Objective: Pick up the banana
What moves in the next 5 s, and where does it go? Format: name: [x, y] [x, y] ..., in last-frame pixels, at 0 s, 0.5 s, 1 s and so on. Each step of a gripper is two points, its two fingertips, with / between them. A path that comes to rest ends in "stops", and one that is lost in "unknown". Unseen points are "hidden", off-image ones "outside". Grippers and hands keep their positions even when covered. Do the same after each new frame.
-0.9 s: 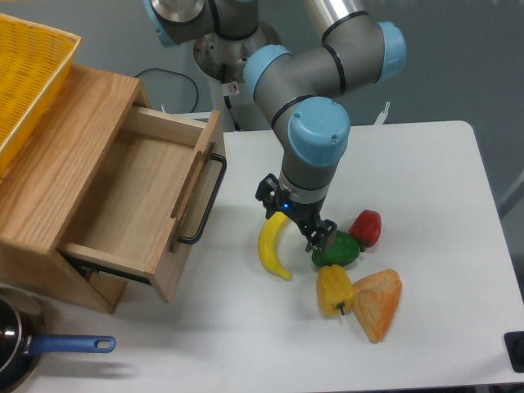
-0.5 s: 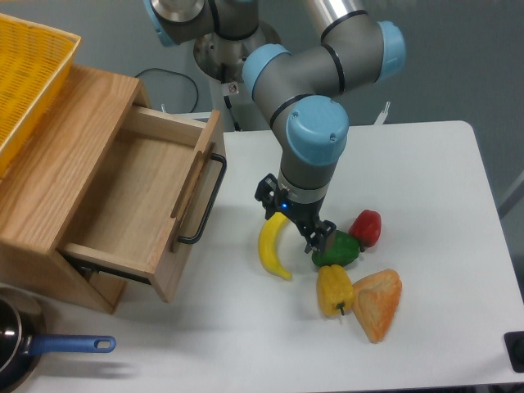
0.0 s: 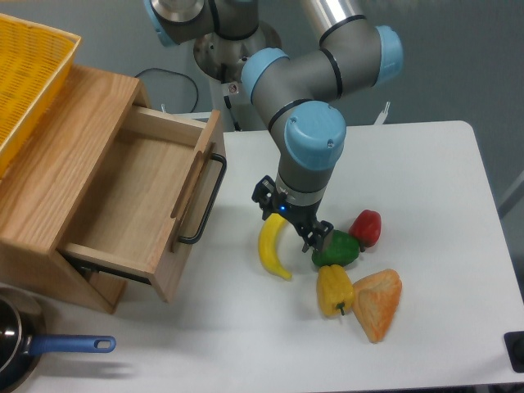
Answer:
gripper: [305, 247]/[268, 218] [300, 250]/[261, 226] [294, 248]/[256, 225] [294, 245]/[255, 225] [298, 251]/[261, 231] [293, 253]/[256, 232] [291, 255]/[255, 235] [289, 254]/[254, 233] [288, 253]/[253, 232] [291, 252]/[258, 232] [288, 251]/[261, 235]

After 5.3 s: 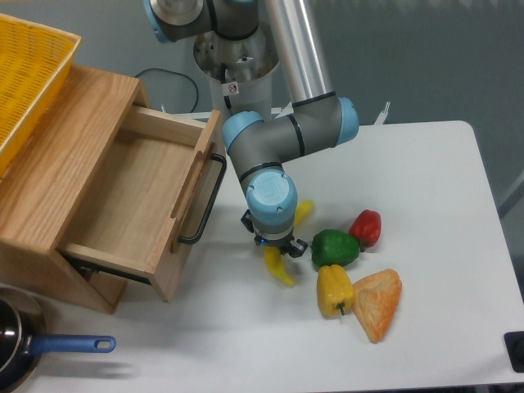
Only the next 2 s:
yellow banana: [283, 241] [287, 242] [289, 240] [296, 239] [296, 238]
gripper: [285, 250]/[264, 238] [284, 249]/[269, 240] [285, 246]/[272, 239] [292, 246]/[278, 236] [292, 243]/[280, 231]

